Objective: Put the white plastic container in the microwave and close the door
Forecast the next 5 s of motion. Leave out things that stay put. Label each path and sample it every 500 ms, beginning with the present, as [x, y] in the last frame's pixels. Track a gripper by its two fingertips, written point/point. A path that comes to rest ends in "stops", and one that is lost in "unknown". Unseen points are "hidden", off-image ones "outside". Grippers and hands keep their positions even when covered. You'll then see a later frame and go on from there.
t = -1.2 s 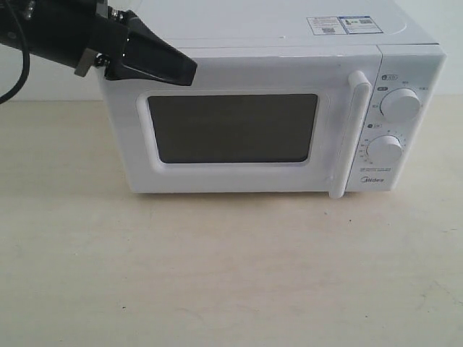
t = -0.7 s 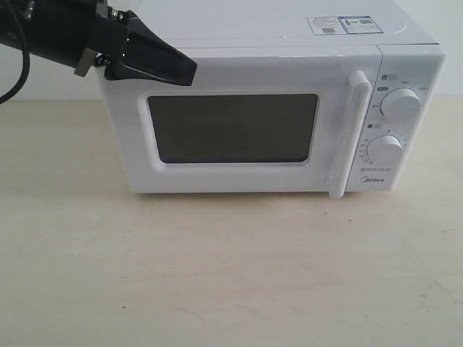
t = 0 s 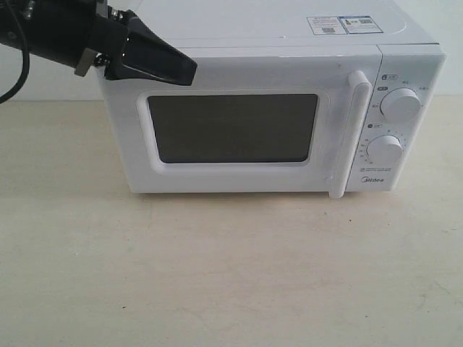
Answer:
robot's left gripper: [196, 74]/[198, 74] [191, 58]/[193, 58] [21, 33]/[23, 35] outside outside outside outside outside outside outside outside

